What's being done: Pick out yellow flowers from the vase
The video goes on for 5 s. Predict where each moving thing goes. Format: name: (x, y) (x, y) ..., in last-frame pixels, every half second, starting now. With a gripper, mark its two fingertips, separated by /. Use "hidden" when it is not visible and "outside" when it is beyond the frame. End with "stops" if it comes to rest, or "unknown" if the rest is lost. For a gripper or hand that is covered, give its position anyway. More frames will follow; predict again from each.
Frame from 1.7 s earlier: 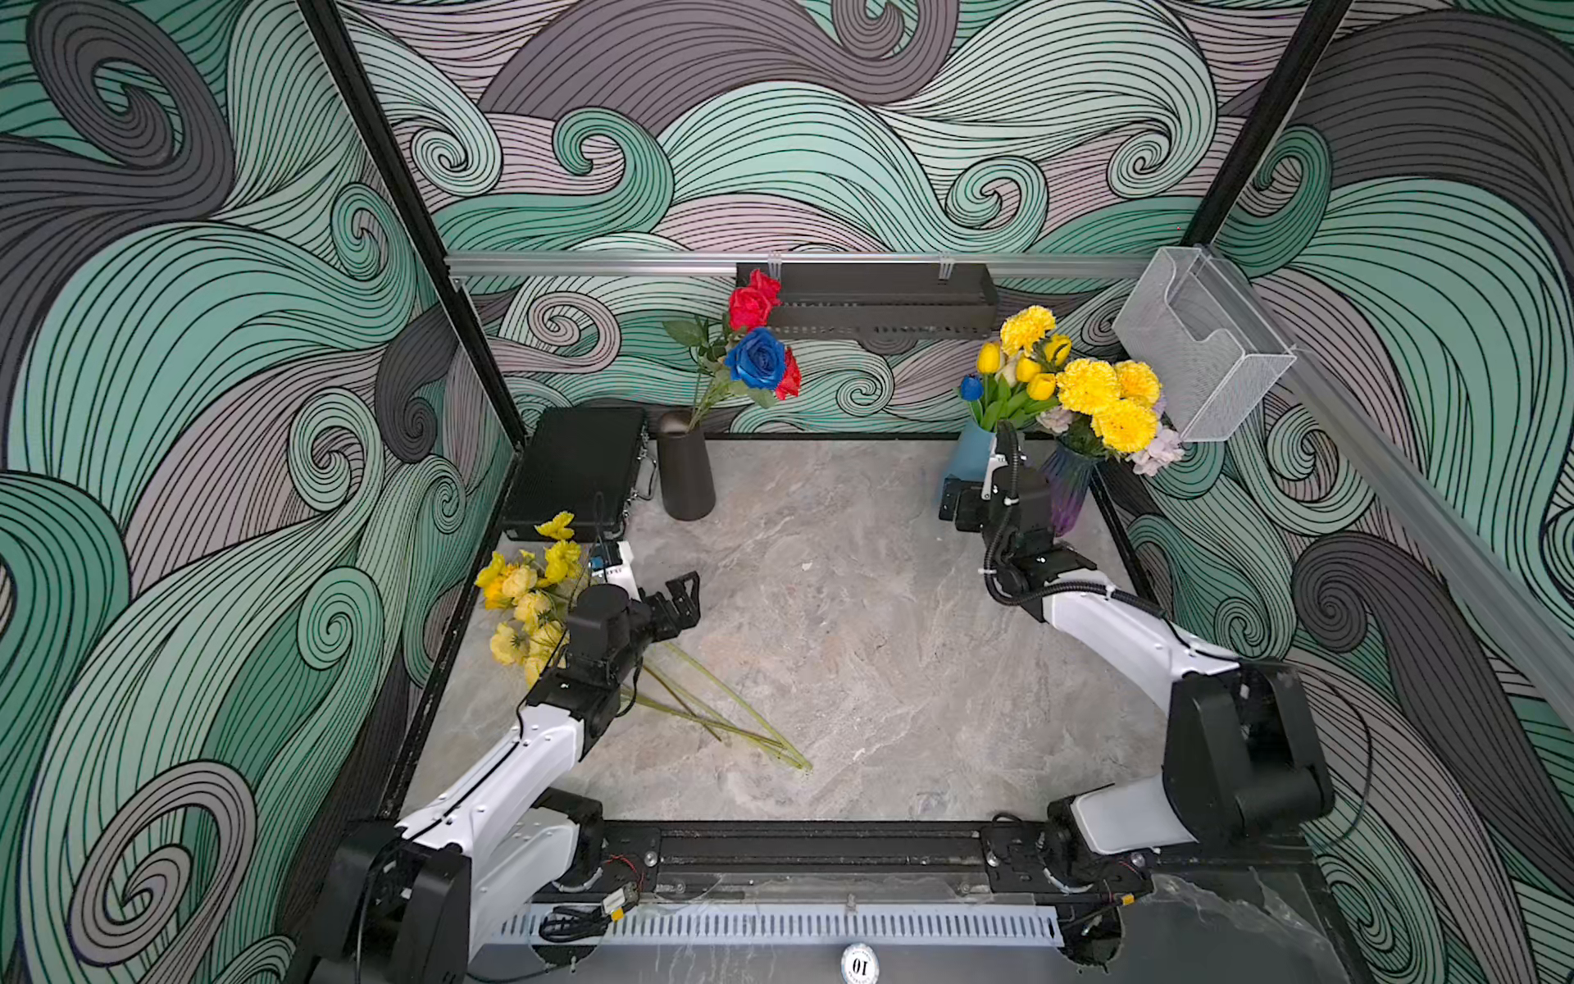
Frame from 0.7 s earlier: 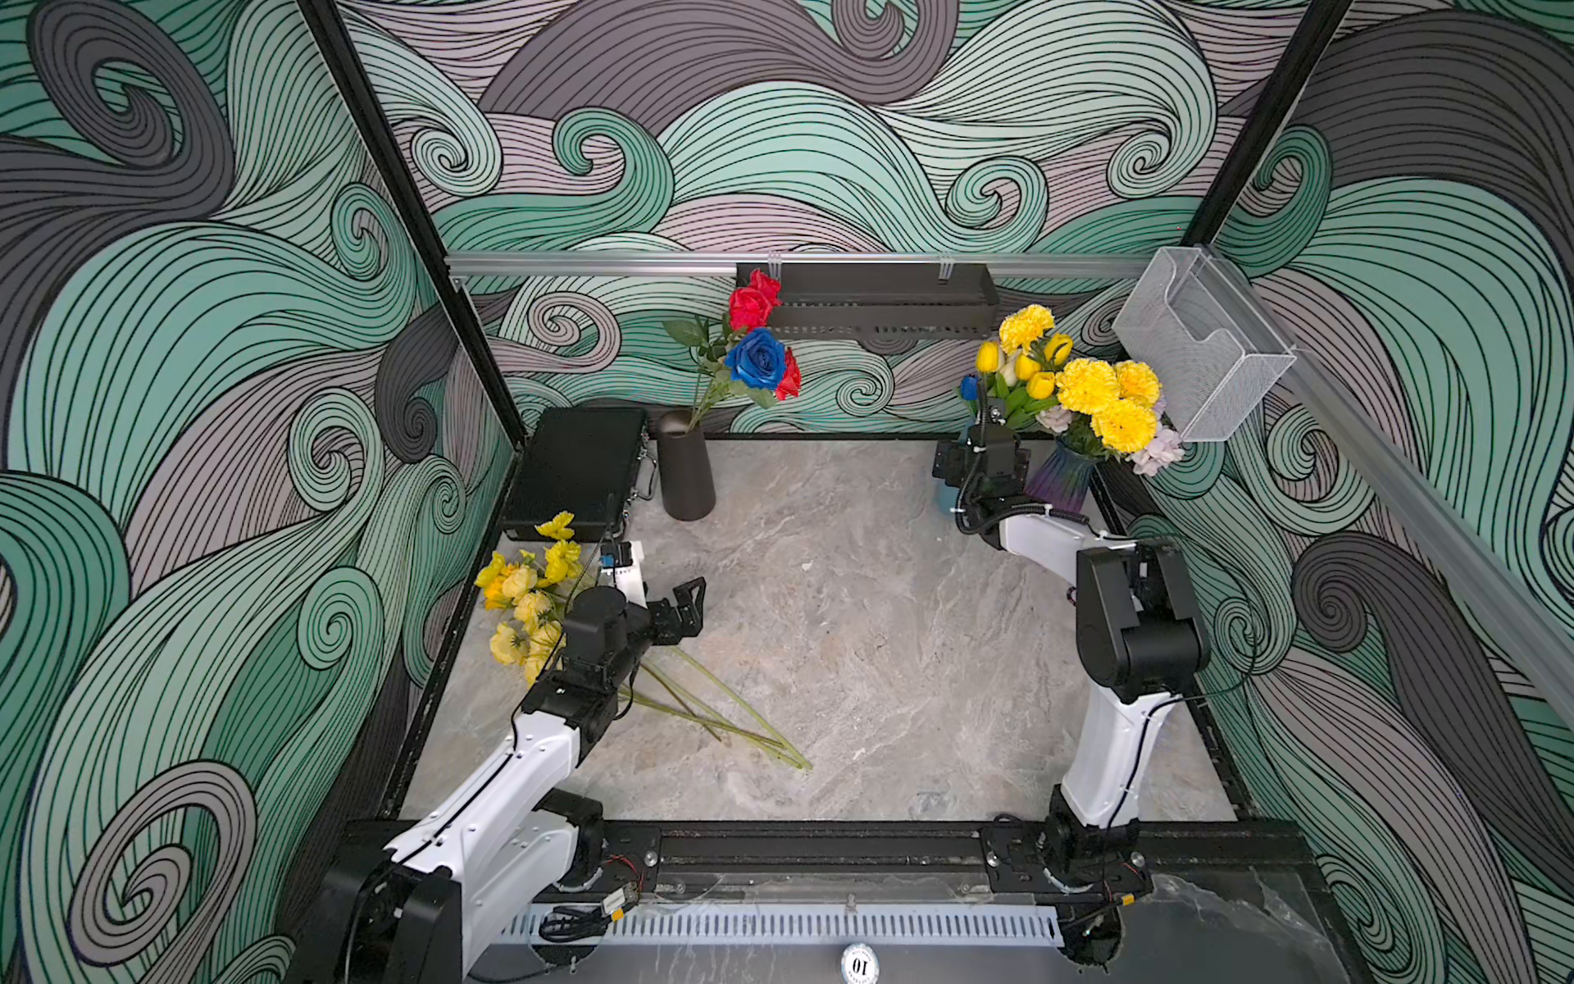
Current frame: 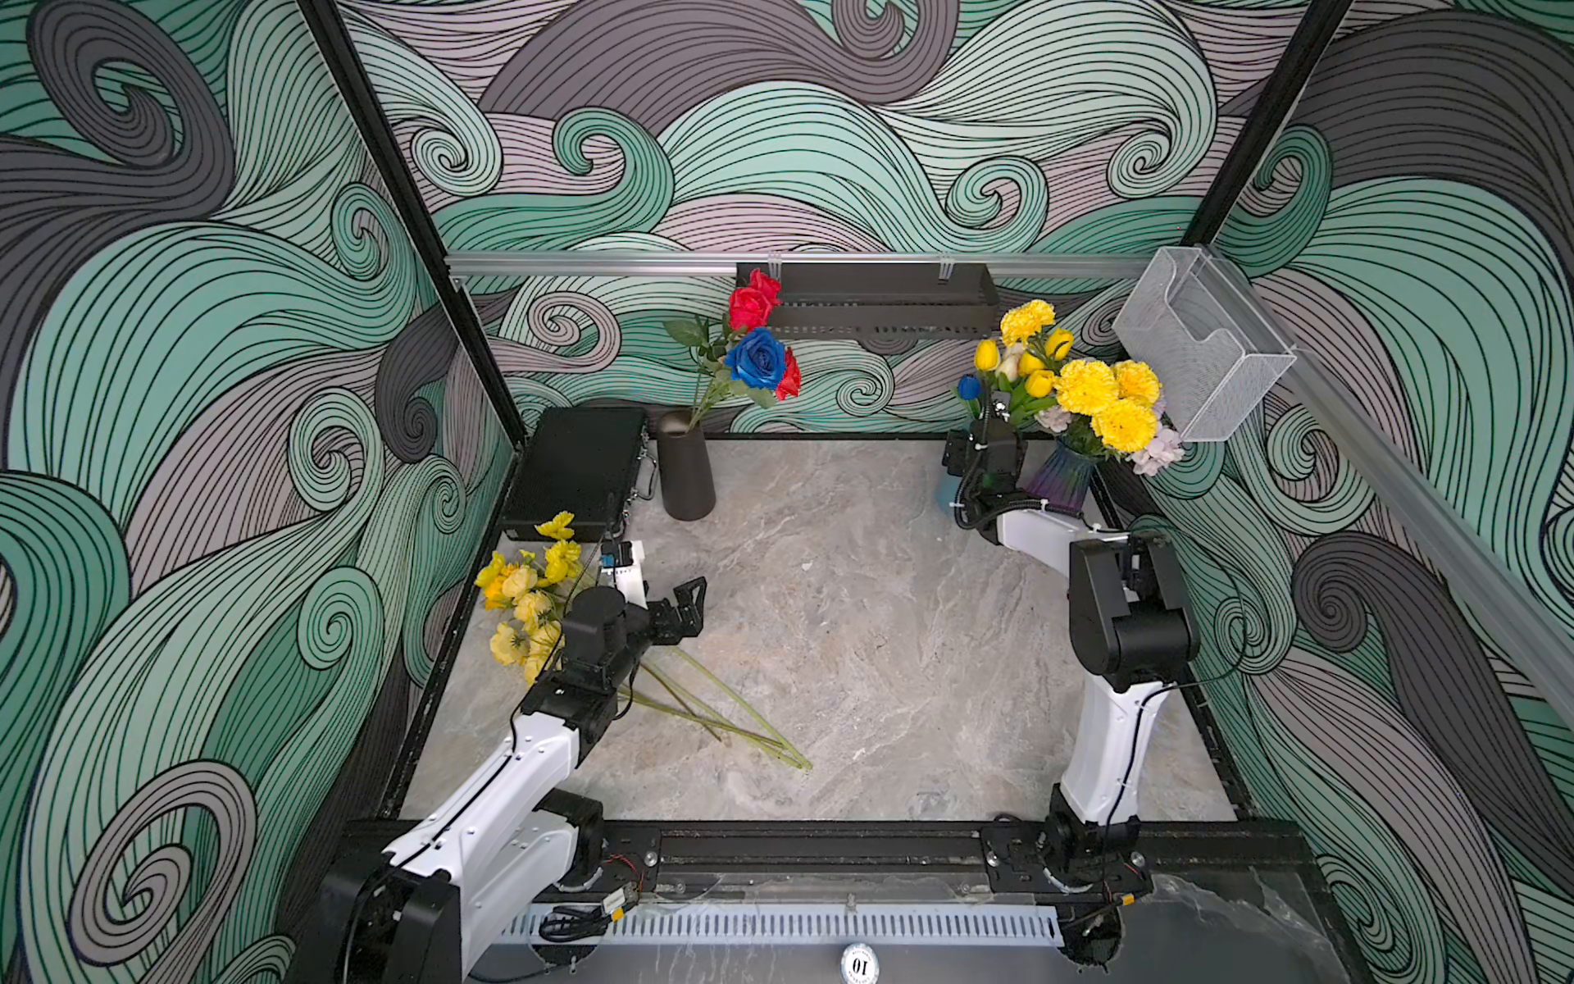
blue vase: (964, 470) (933, 484) (898, 500) (849, 526) (826, 541) (809, 551) stops
yellow tulip: (1011, 418) (981, 426) (946, 438) (890, 460) (863, 474) (843, 487) stops
yellow tulip: (1006, 403) (973, 410) (935, 420) (878, 443) (850, 460) (829, 475) stops
yellow tulip: (984, 394) (947, 406) (906, 422) (846, 450) (818, 467) (797, 482) stops
robot's left gripper: (649, 585)/(703, 582) (649, 585)/(703, 582) (648, 585)/(702, 582) (647, 585)/(701, 581) (646, 585)/(701, 581) (644, 585)/(699, 581) (644, 586)/(699, 581) (644, 585)/(699, 582) (654, 583)/(708, 583) (702, 576)/(753, 588) (704, 576)/(755, 589)
robot's right gripper: (964, 432)/(1008, 439) (952, 438)/(997, 444) (887, 463)/(932, 461) (832, 493)/(877, 484) (797, 519)/(842, 505) (785, 529)/(836, 511) (791, 543)/(847, 521) (804, 569)/(850, 541) (877, 538)/(908, 522) (873, 495)/(889, 485) (863, 484)/(873, 476)

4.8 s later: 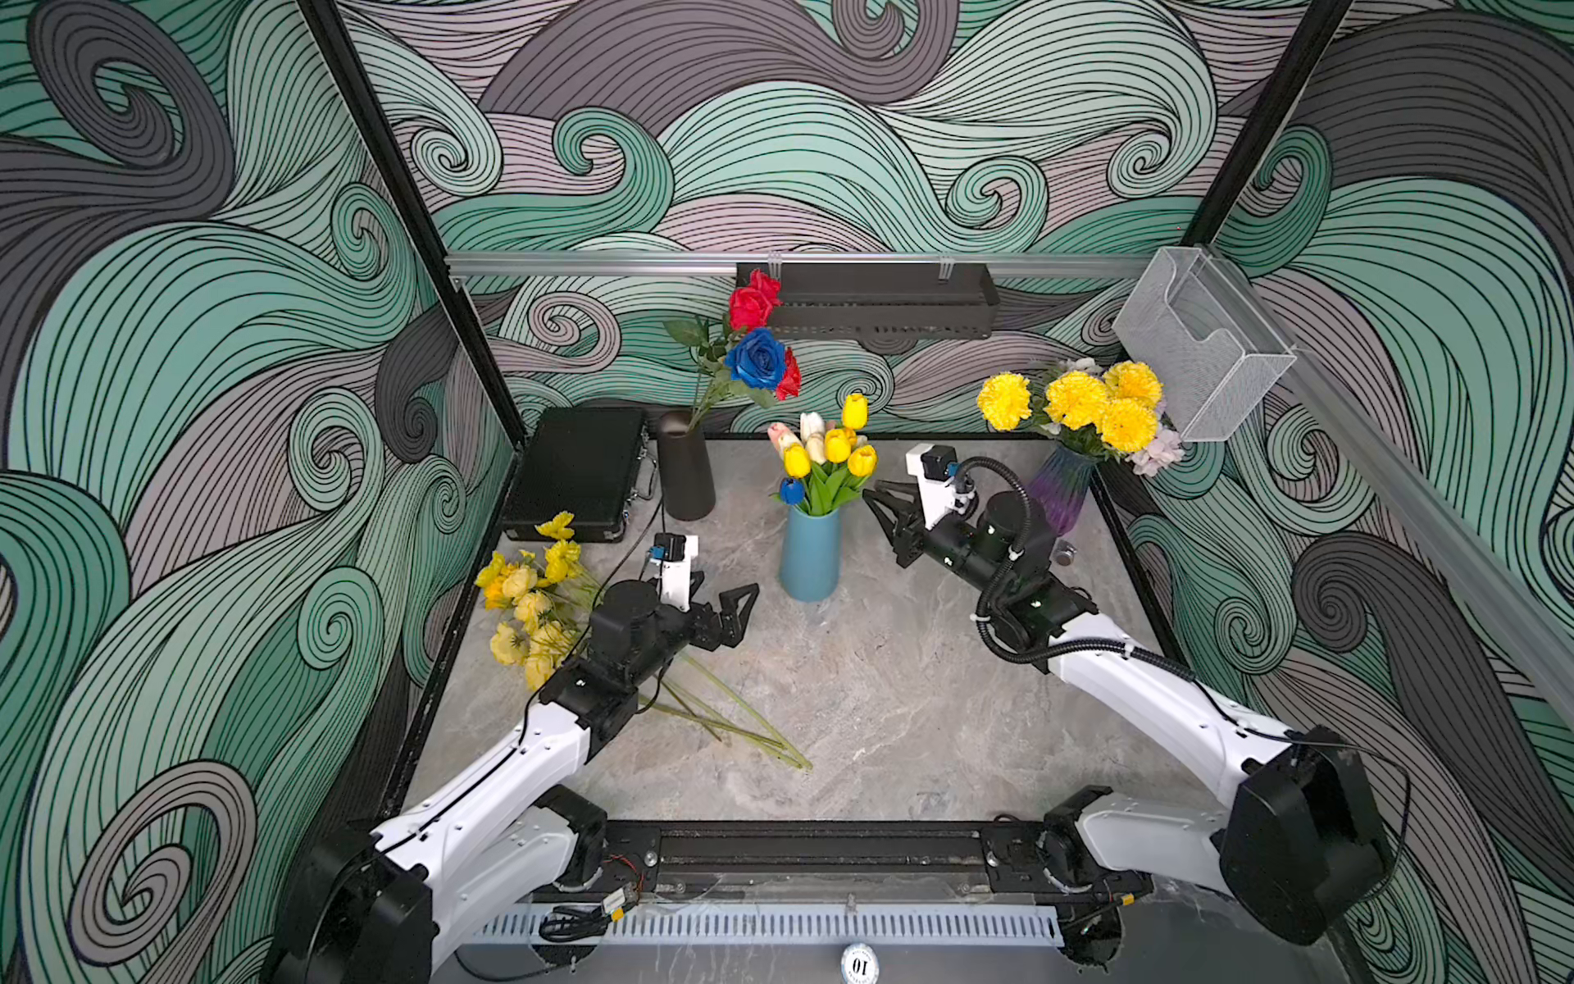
robot's right gripper: (864, 493)/(874, 485) (855, 480)/(865, 473) (848, 484)/(859, 476) (842, 474)/(849, 469) (853, 467)/(856, 465) (867, 445)/(872, 443) (894, 445)/(904, 440) (867, 480)/(879, 472) (854, 479)/(863, 472) (847, 472)/(859, 462) (833, 476)/(843, 467)

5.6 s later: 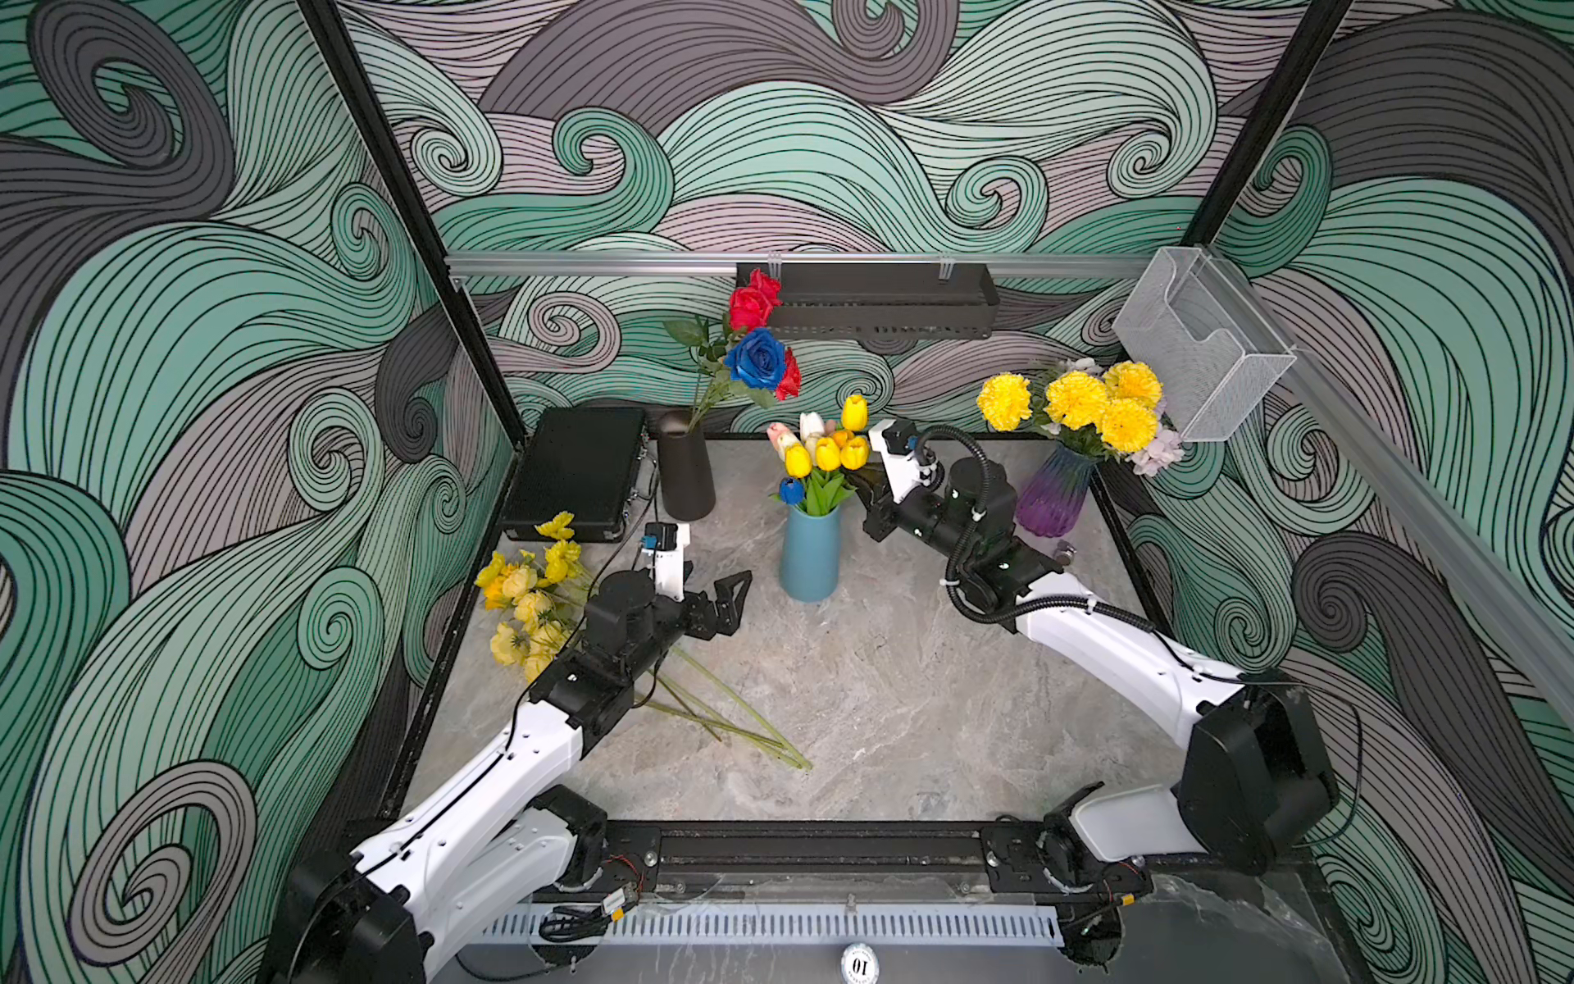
yellow tulip: (836, 492) (861, 470) (927, 458) (911, 503) (874, 540) (837, 550) (754, 554) (717, 572) (712, 599) (711, 617) (713, 620)
robot's left gripper: (695, 566)/(750, 576) (699, 566)/(754, 577) (738, 534)/(790, 558) (800, 530)/(844, 569) (829, 576)/(843, 592) (840, 592)/(841, 594) (759, 603)/(761, 604) (718, 624)/(720, 624) (729, 632)/(731, 631) (723, 653)/(730, 648) (711, 632)/(734, 619)
robot's right gripper: (844, 467)/(845, 466) (879, 440)/(881, 439) (963, 421)/(966, 420) (915, 472)/(916, 471) (885, 502)/(885, 501) (878, 512)/(886, 500) (910, 529)/(938, 503) (882, 520)/(908, 504) (887, 524)/(919, 507) (885, 527)/(917, 511) (875, 525)/(898, 513)

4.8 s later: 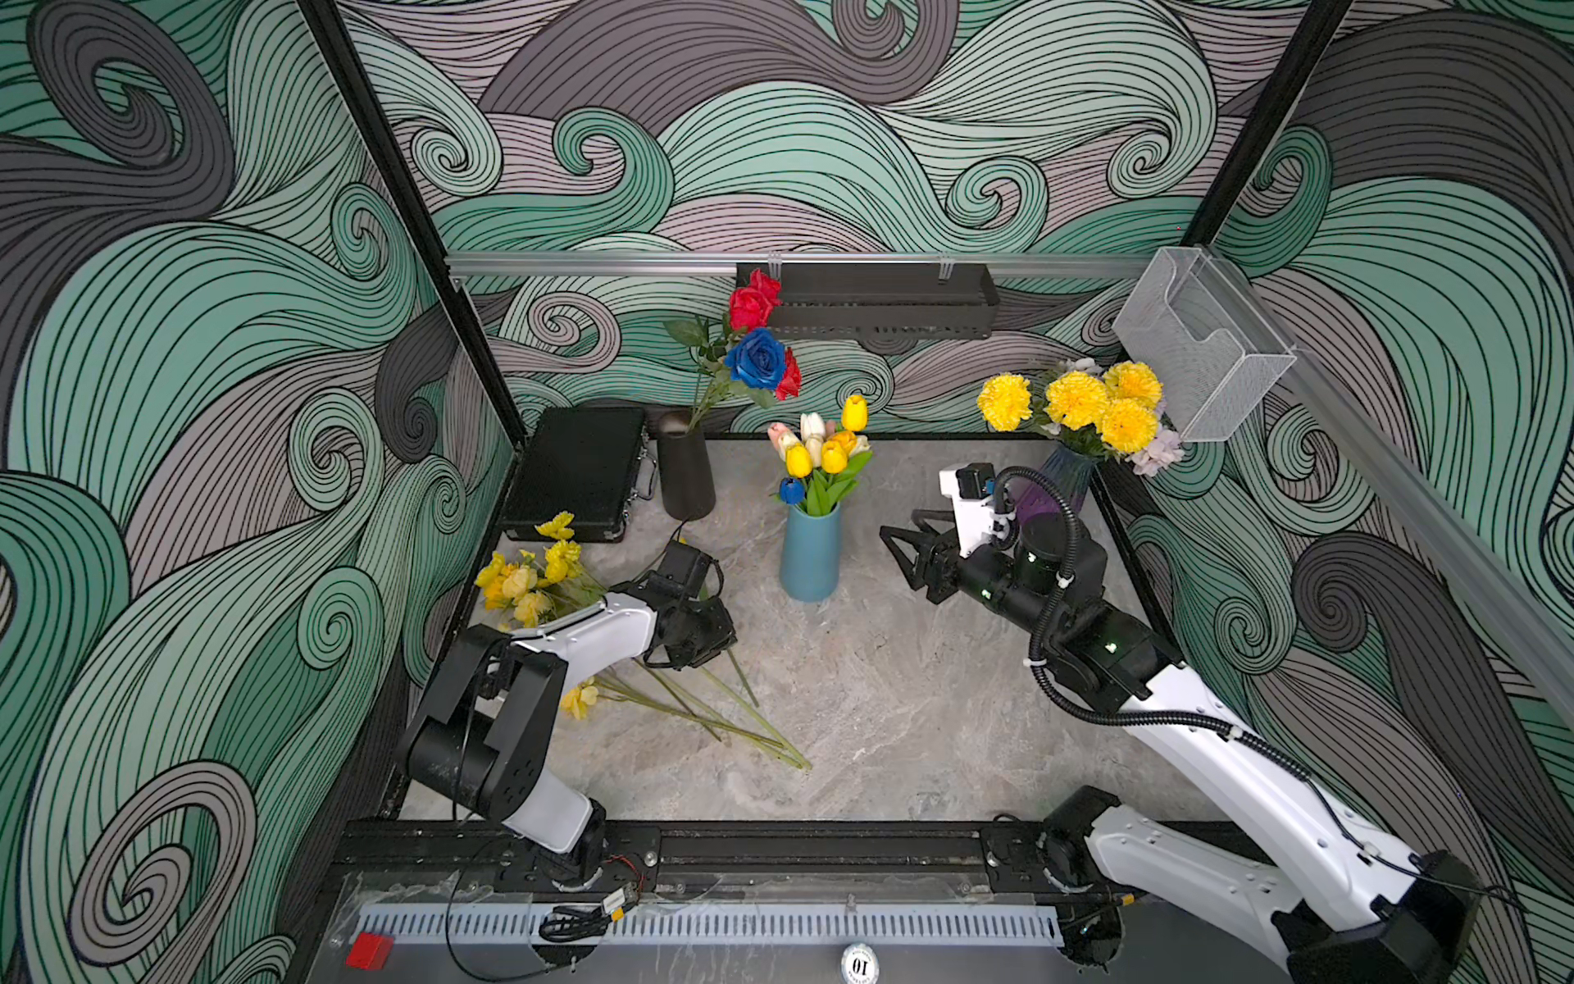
yellow tulip: (824, 492) (824, 492) (824, 492) (824, 492) (825, 492) (826, 492) (829, 492) (835, 490) (854, 476) (900, 464) (900, 512)
robot's left gripper: (719, 651)/(735, 640) (685, 594)/(718, 582) (668, 619)/(706, 612) (666, 613)/(706, 608) (664, 614)/(705, 609) (664, 612)/(705, 607) (664, 611)/(706, 606) (665, 609)/(708, 603) (673, 607)/(715, 603) (683, 592)/(724, 589) (702, 574)/(741, 576)
robot's right gripper: (881, 531)/(910, 516) (842, 513)/(859, 504) (821, 502)/(832, 499) (820, 478)/(831, 476) (827, 476)/(836, 475) (829, 474)/(840, 473) (828, 476)/(832, 476) (833, 474)/(835, 474) (853, 457)/(855, 457) (927, 426)/(928, 426) (937, 473)/(938, 472)

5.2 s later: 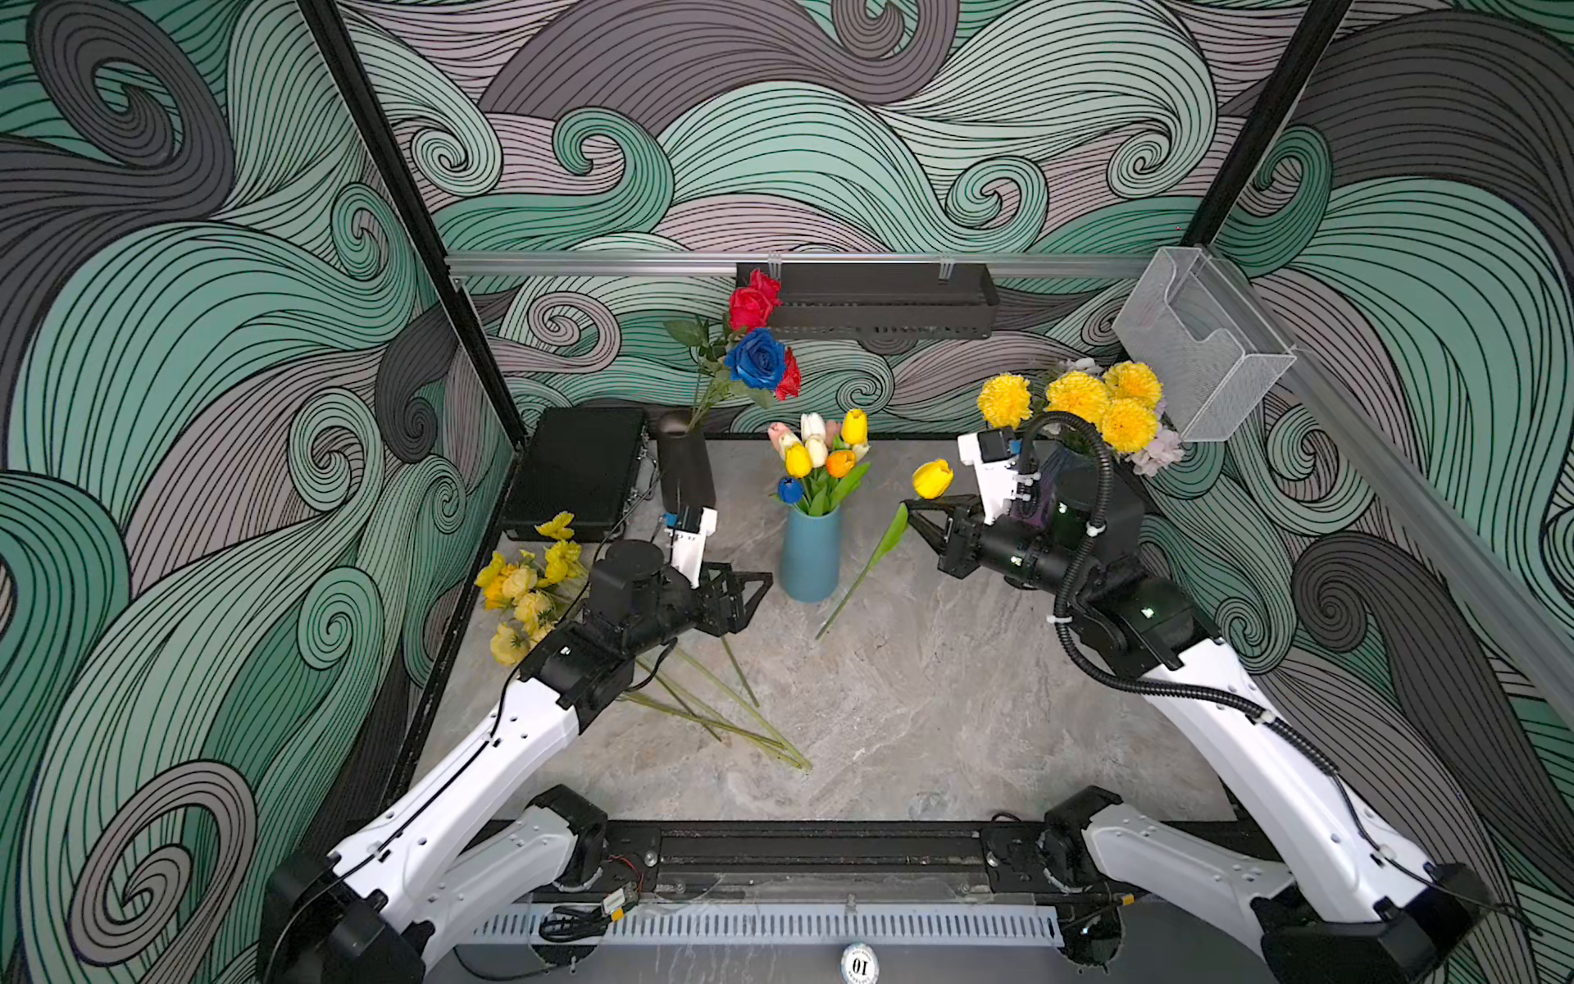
yellow tulip: (883, 546) (848, 571) (843, 573) (833, 574) (790, 551) (687, 572) (693, 602) (700, 621) (697, 626) stops
robot's left gripper: (734, 569)/(772, 580) (796, 595)/(823, 615) (824, 615)/(831, 622) (830, 623)/(831, 624) (786, 599)/(788, 600) (698, 611)/(700, 611) (711, 632)/(713, 631) (716, 647)/(717, 646) (705, 647)/(721, 635) (669, 618)/(703, 600) (645, 613)/(688, 598)
robot's right gripper: (900, 508)/(901, 507) (857, 531)/(858, 530) (852, 530)/(853, 529) (849, 531)/(856, 524) (886, 531)/(912, 514) (900, 527)/(932, 514) (904, 529)/(937, 518) (902, 528)/(936, 518) (902, 528)/(935, 519) (899, 518)/(932, 509) (878, 486)/(903, 481)

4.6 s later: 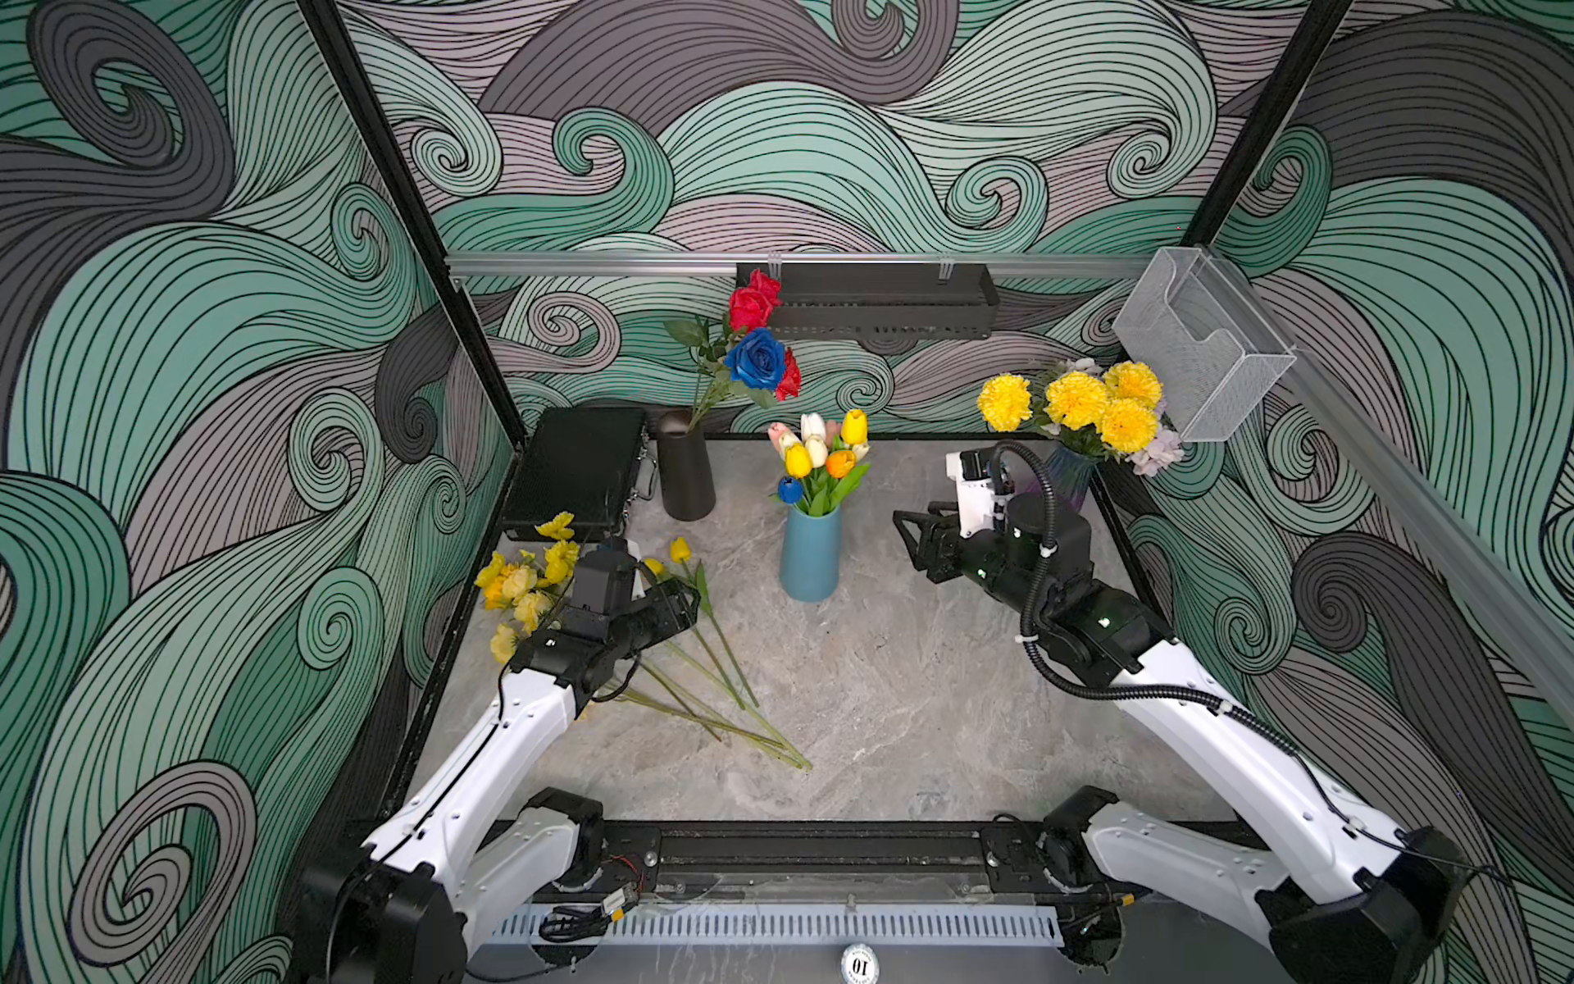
yellow tulip: (802, 492) (802, 492) (802, 492) (802, 492) (803, 492) (803, 492) (804, 492) (805, 491) (818, 484) (845, 475) (881, 475)
robot's left gripper: (660, 614)/(697, 596) (645, 614)/(689, 601) (656, 612)/(700, 608) (659, 612)/(704, 609) (659, 612)/(704, 609) (659, 612)/(704, 610) (659, 612)/(704, 610) (660, 613)/(704, 610) (660, 613)/(705, 610) (688, 582)/(729, 581) (735, 551)/(777, 564)
robot's right gripper: (896, 514)/(928, 506) (871, 479)/(892, 475) (836, 480)/(848, 478) (829, 499)/(838, 497) (807, 489)/(815, 486) (801, 489)/(808, 486) (802, 489)/(813, 485) (803, 483)/(807, 481) (816, 469)/(818, 468) (847, 455)/(849, 454) (905, 439)/(907, 438)

